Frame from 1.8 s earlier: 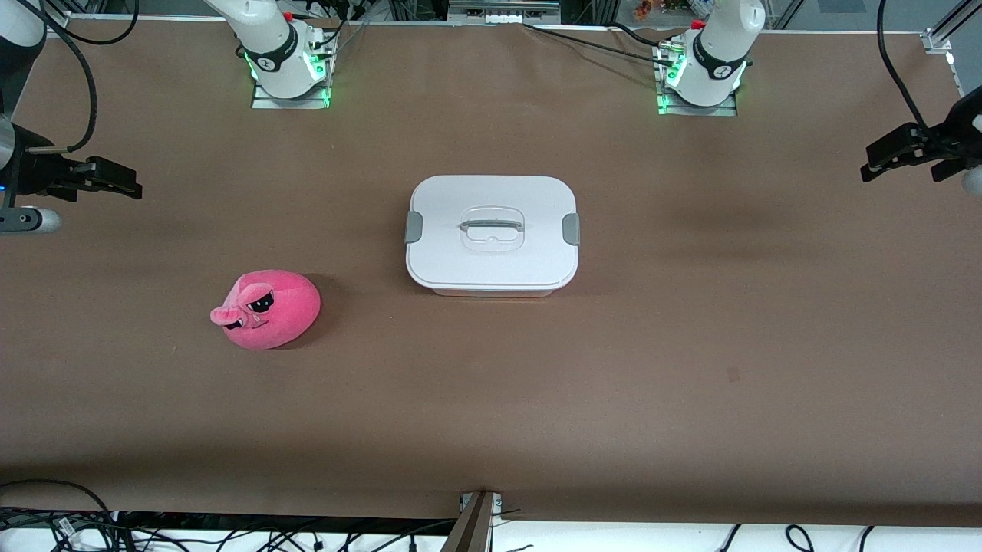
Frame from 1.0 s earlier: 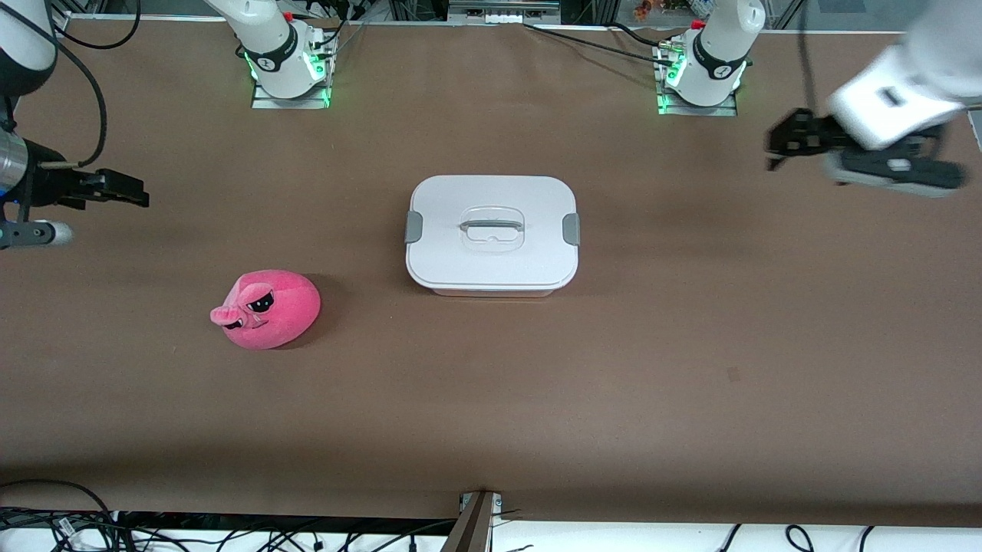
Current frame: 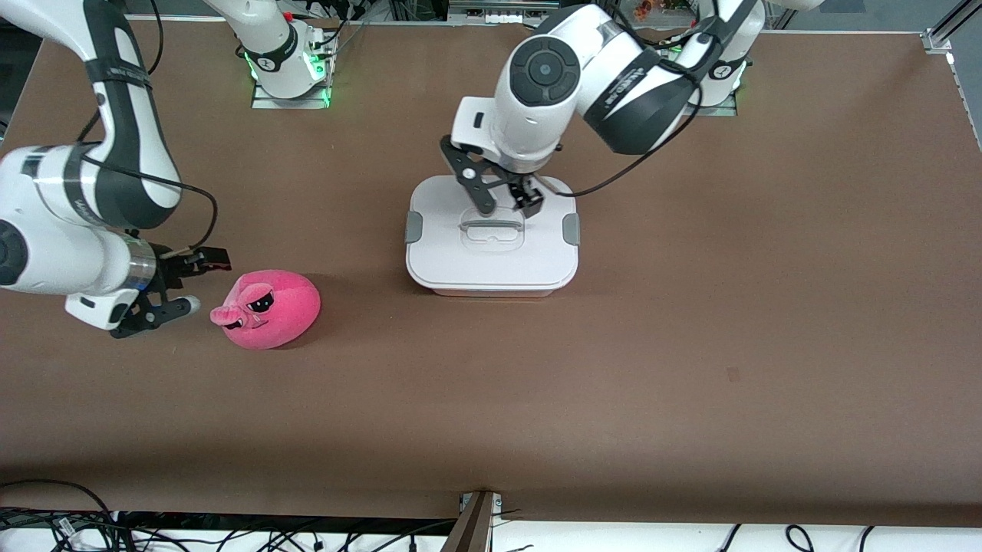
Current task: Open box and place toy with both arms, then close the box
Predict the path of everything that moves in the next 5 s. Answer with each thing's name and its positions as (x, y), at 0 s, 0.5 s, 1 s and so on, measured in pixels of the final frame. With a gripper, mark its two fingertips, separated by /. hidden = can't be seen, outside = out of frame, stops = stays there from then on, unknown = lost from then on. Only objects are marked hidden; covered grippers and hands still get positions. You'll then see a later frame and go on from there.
pink plush toy: (268, 310) (268, 310) (270, 311) (276, 306) (291, 275) (305, 245) (332, 229) (373, 231) (414, 232) (437, 233) hidden
white box lid with grey handle: (493, 232) (493, 232) (493, 232) (501, 232) (536, 236) (571, 240) (605, 248) (640, 262) (675, 275) (666, 272) (599, 247)
robot's left gripper: (494, 163)/(521, 205) (477, 199)/(479, 244) (478, 195)/(477, 231) (486, 217)/(486, 222) (484, 213)/(484, 216) (521, 201)/(521, 204) (620, 245)/(620, 249) (668, 269)/(669, 272) (685, 271)/(685, 274) (683, 272)/(683, 275) (645, 257)/(645, 260)
robot's right gripper: (180, 282)/(225, 266) (203, 295)/(243, 274) (229, 314)/(268, 292) (247, 317)/(266, 306) (256, 304)/(260, 301) (249, 248)/(253, 244) (333, 209)/(335, 204) (408, 215)/(410, 210) (434, 222)/(435, 218) (446, 224)/(470, 199) (340, 236)/(394, 214)

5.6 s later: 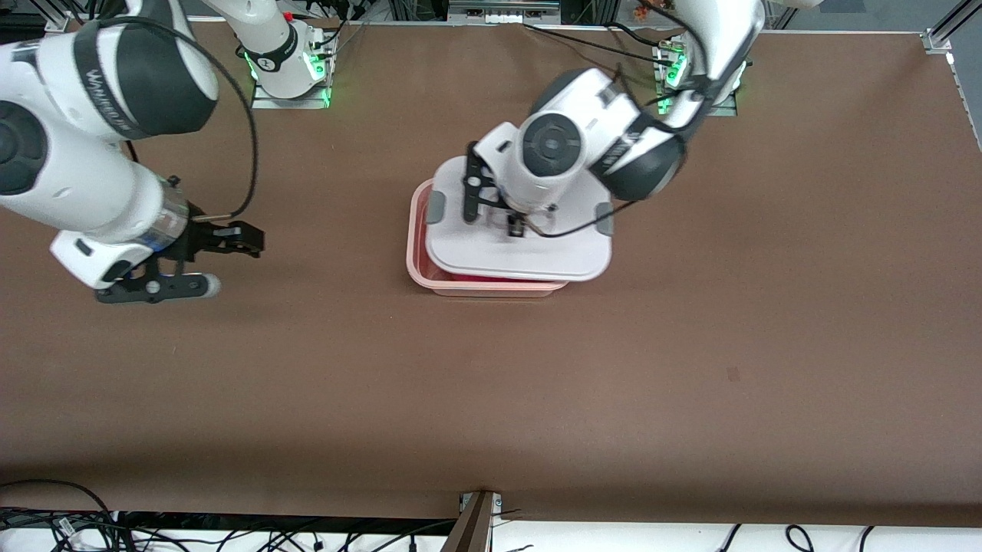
white box lid with grey handle: (519, 218) (492, 225) stops
robot's left gripper: (514, 208)/(513, 211) (480, 216)/(480, 219) (484, 223)/(484, 226) (484, 223)/(484, 226) (485, 225)/(485, 227) (484, 226)/(484, 233) (485, 201)/(492, 241) (576, 203)/(601, 252) (699, 235)/(755, 271) (790, 212)/(855, 226) (804, 210)/(869, 221)
robot's right gripper: (193, 255)/(253, 251) (103, 231)/(166, 237) (86, 214)/(151, 217) (88, 191)/(151, 194) stops

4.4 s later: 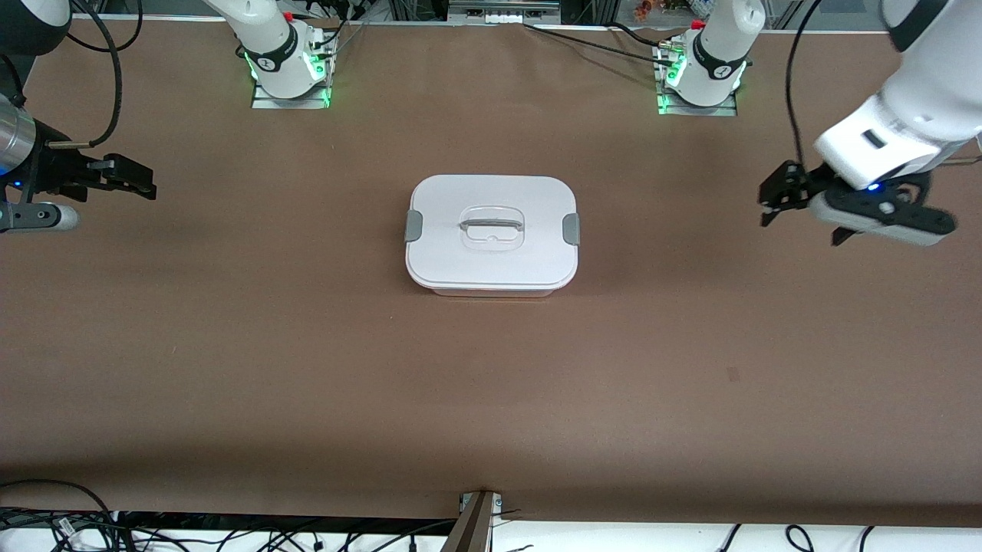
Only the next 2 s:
robot's left gripper: (765, 222)/(829, 239) (799, 210)/(864, 222) (821, 211)/(888, 220) (816, 213)/(882, 222) (821, 202)/(883, 201)

